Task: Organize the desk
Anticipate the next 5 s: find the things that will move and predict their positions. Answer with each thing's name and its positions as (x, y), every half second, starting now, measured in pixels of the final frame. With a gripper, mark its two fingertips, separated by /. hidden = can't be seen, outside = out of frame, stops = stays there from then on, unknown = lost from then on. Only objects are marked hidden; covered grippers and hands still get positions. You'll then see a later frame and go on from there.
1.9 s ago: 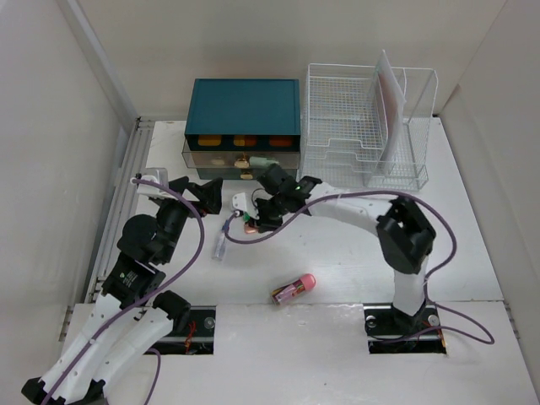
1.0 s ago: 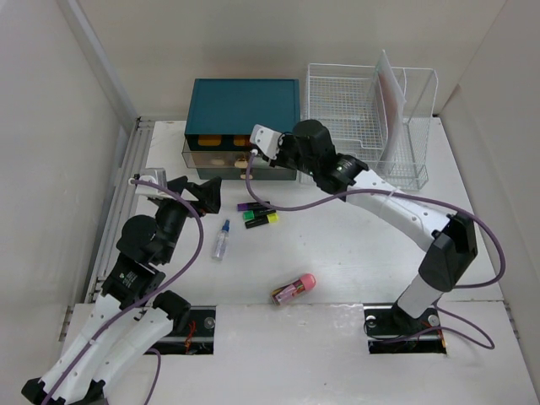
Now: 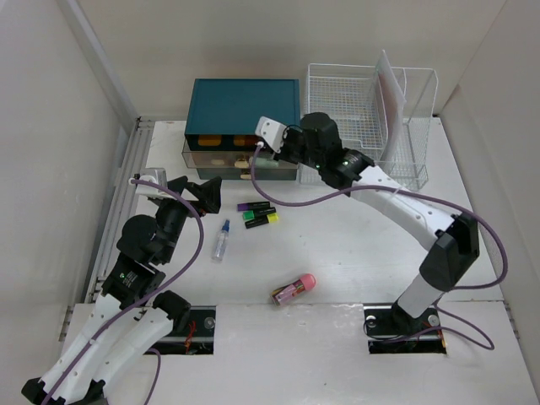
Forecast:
wide transparent drawer: (241, 156) (241, 156) (241, 156) (242, 146) (243, 142) stops
robot's left gripper: (187, 176)/(220, 177) (186, 176)/(219, 176) (186, 176)/(219, 176) (186, 176)/(219, 176) (186, 176)/(219, 176) (185, 176)/(219, 175) (199, 175)/(215, 169) (210, 169)/(216, 162) (206, 163)/(209, 157) stops
robot's right gripper: (274, 141)/(276, 137) (261, 175)/(261, 175) (259, 160)/(259, 160) (267, 158)/(267, 158) (269, 150)/(269, 150) (270, 158)/(271, 157) (279, 160)/(294, 139) (296, 154)/(303, 145) stops

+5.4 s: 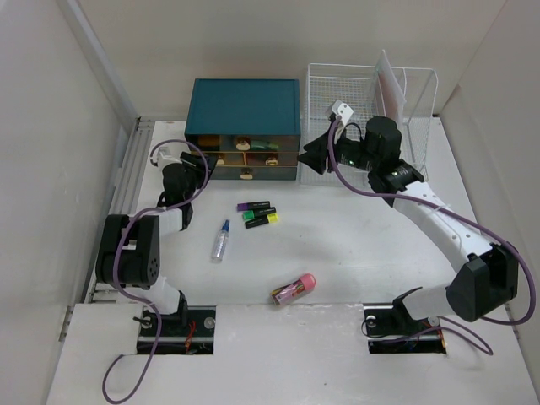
small transparent drawer with yellow interior: (218, 159) (218, 159) (218, 159) (217, 161) (216, 167) stops
robot's left gripper: (211, 165)/(216, 157) (214, 165)/(219, 156) (215, 163)/(219, 156) (216, 163)/(218, 157) (214, 178)/(216, 172) (210, 185)/(216, 168) (218, 183)/(224, 169) (248, 181)/(257, 169) (268, 172)/(279, 160) (269, 167)/(280, 156) (270, 166)/(279, 155)
robot's right gripper: (297, 156)/(303, 148) (297, 157)/(302, 149) (296, 158)/(302, 149) (296, 158)/(301, 150) (295, 160)/(300, 151) (295, 161)/(300, 152) (294, 163)/(298, 154) (301, 156)/(307, 148) (305, 153)/(311, 145) stops

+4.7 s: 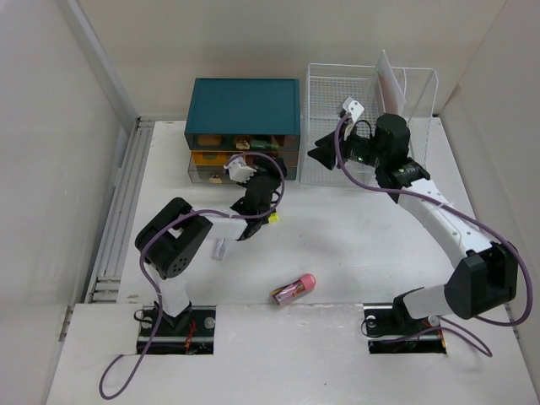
small transparent drawer with red interior: (272, 159) (272, 159) (272, 159) (272, 159) (272, 159) (272, 159) (272, 160) (272, 164) (272, 169) stops
robot's left gripper: (269, 169)/(280, 158) (269, 165)/(277, 154) (267, 165)/(276, 154) (267, 167)/(275, 157) (267, 165)/(274, 155) (268, 162)/(274, 153) (270, 161)/(274, 155) (270, 169)/(273, 164) (269, 178)/(273, 173) (267, 184)/(273, 175) (263, 185)/(274, 173)

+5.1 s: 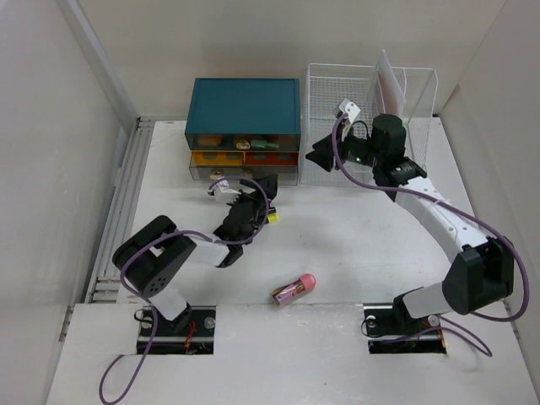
robot's left gripper: (264, 186)/(275, 174) (264, 194)/(274, 187) (188, 174)/(200, 170) (161, 192)/(182, 185) stops
robot's right gripper: (305, 155)/(311, 146) (307, 162)/(313, 150) (307, 187)/(308, 173) (270, 221)/(268, 207) (264, 217)/(262, 204) (267, 225)/(264, 214) (267, 228)/(265, 219) (266, 230)/(263, 222) (269, 231)/(267, 224) (264, 200)/(263, 192) (269, 166)/(271, 158)

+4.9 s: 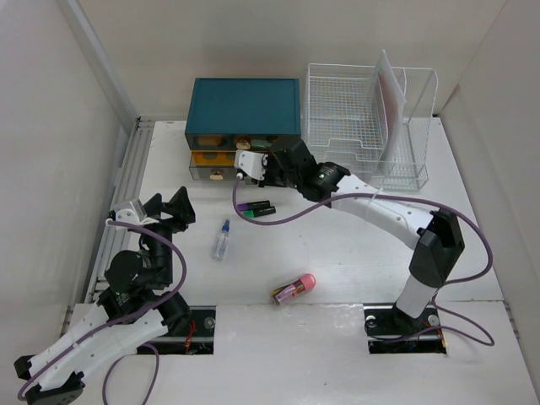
green-capped black highlighter: (259, 213) (259, 213) (259, 213) (259, 213) (259, 213) (259, 213) (259, 213) (256, 212) (251, 204) (251, 167) hidden
robot's right gripper: (268, 170)/(269, 162) (277, 158)/(279, 151) (278, 160)/(281, 148) (265, 187)/(264, 178) (266, 215)/(264, 207) (266, 218)/(265, 210) (265, 217)/(264, 208) (264, 216)/(263, 210) (257, 207)/(256, 200) (261, 172)/(262, 164) (271, 168)/(272, 161)

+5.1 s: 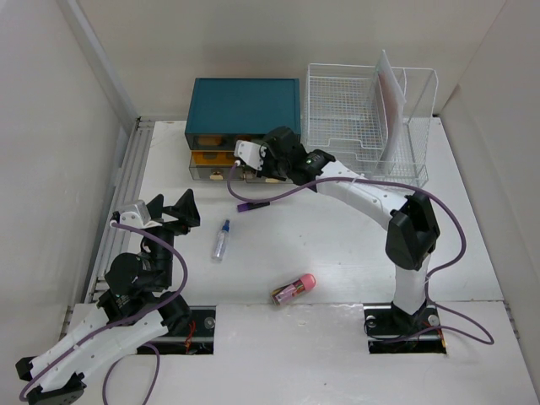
robot's right gripper: (271, 168)/(273, 161) (270, 172)/(274, 158) (260, 201)/(259, 194) (258, 208)/(257, 198) (256, 209)/(255, 197) (255, 213)/(252, 200) (254, 214)/(251, 201) (256, 214)/(253, 201) (258, 219)/(254, 206) (259, 223)/(256, 212) (259, 223)/(257, 216)

